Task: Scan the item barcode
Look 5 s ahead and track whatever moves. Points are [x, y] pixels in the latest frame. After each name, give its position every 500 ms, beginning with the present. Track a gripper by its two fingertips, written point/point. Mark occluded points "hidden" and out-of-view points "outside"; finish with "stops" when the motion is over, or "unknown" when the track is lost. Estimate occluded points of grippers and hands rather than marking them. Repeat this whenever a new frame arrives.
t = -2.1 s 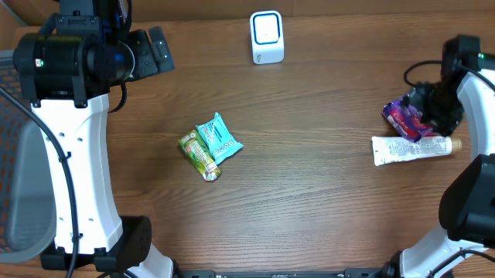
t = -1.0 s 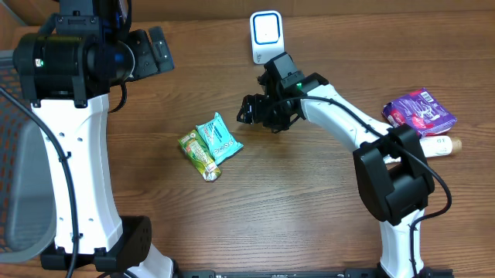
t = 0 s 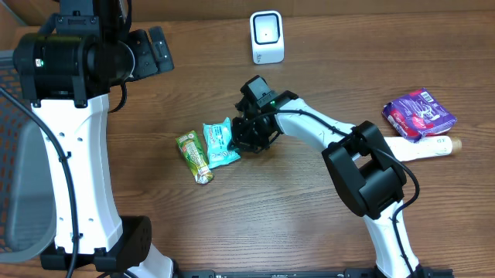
teal wipes packet: [220, 144] [265, 139] [292, 137] [292, 138] [288, 138] [292, 141] [277, 142] [268, 146] [268, 150] [275, 152] [275, 152]
robot's right gripper: [232, 150]/[232, 150] [299, 142]/[304, 141] [294, 121]/[316, 116] [273, 145]/[296, 128] [281, 143]/[298, 128] [294, 138]/[295, 137] [258, 141]/[259, 140] [251, 146]/[252, 146] [271, 145]/[279, 147] [301, 142]/[313, 144] [267, 144]/[277, 138]

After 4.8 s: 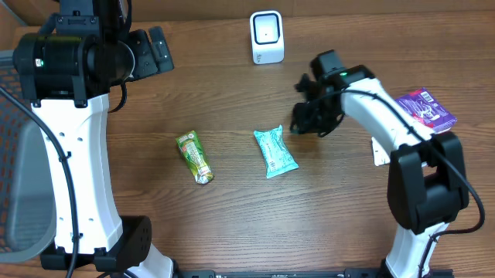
teal wipes packet: [275, 152] [275, 152] [281, 152] [292, 152] [298, 151] [296, 152] [288, 156] [285, 147] [292, 116] [299, 107] [320, 69]
robot's right gripper: [289, 133]/[301, 131] [246, 149]/[254, 141] [253, 146]/[263, 139] [299, 126]/[313, 127] [322, 121]/[341, 128] [309, 139]/[325, 141] [300, 154]/[304, 155] [297, 149]/[297, 149] [312, 105]/[312, 105] [322, 99]/[322, 99] [342, 64]/[342, 64]

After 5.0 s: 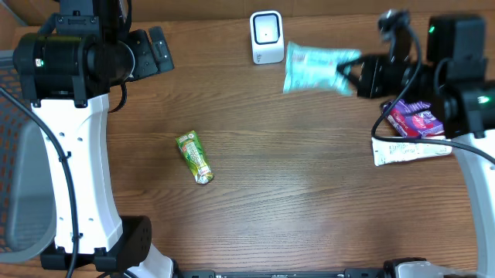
teal wipes packet: [320, 69] [317, 14] [288, 13] [275, 23] [273, 20] [267, 21] [264, 22] [266, 36] [310, 49] [382, 90] [386, 129]
robot's right gripper: [342, 64]/[342, 64] [312, 15]/[312, 15] [287, 11]/[287, 11] [275, 24]/[275, 24] [273, 21]/[273, 21] [266, 21]/[266, 21] [263, 21]/[263, 21] [265, 33]/[265, 32] [346, 48]/[346, 48] [391, 102]/[391, 102] [405, 122]/[411, 128]

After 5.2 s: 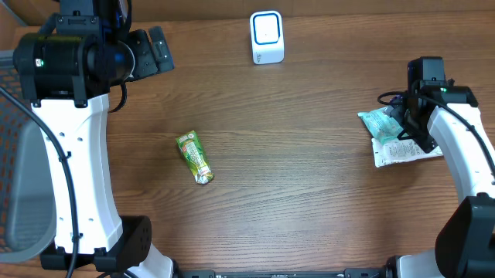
teal wipes packet: [382, 124] [377, 120] stops
green snack pouch: [195, 157] [195, 157] [195, 157] [195, 157] [199, 152] [244, 139] [276, 130] [276, 130] [276, 130] [276, 128] [276, 120]
robot's right gripper: [400, 115]/[425, 140] [325, 77]/[353, 85] [206, 148]/[229, 137] [192, 174]/[212, 160] [210, 168]/[216, 166] [242, 157]/[242, 157] [280, 151]/[302, 146] [266, 133]/[290, 126] [269, 144]/[290, 136] [277, 144]/[286, 141] [280, 143]/[280, 143]

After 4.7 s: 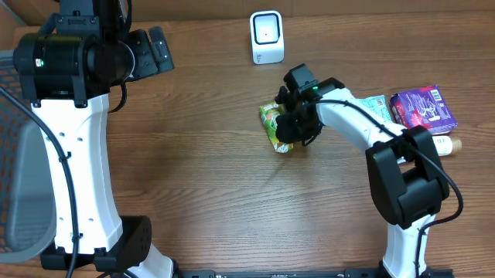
green snack pouch: [276, 127] [276, 116] [284, 88] [292, 75] hidden [278, 7] [276, 10] [283, 15] [277, 28] [278, 9] [359, 72]
robot's right gripper: [281, 141]/[286, 140] [277, 144]/[277, 144] [299, 98]/[299, 98] [298, 94]/[298, 94] [306, 27]/[306, 27] [291, 16]/[291, 16] [288, 26]/[288, 26] [297, 27]/[297, 27] [291, 40]/[291, 40] [276, 48]/[276, 48] [388, 98]/[388, 98]

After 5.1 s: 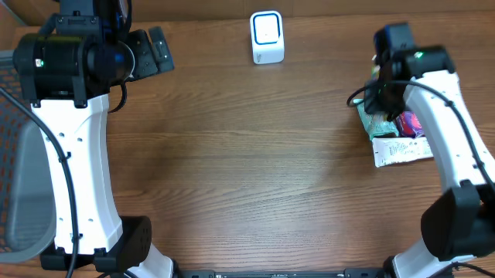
green snack pouch: [379, 89] [378, 125] stops
robot's right gripper: [384, 107]/[384, 107] [378, 138]/[401, 135] [373, 92]/[407, 91] [329, 91]/[371, 80] [327, 95]/[369, 81] [337, 79]/[383, 65] [372, 102]/[421, 88] [364, 147]/[408, 136] [354, 163]/[395, 151] stops

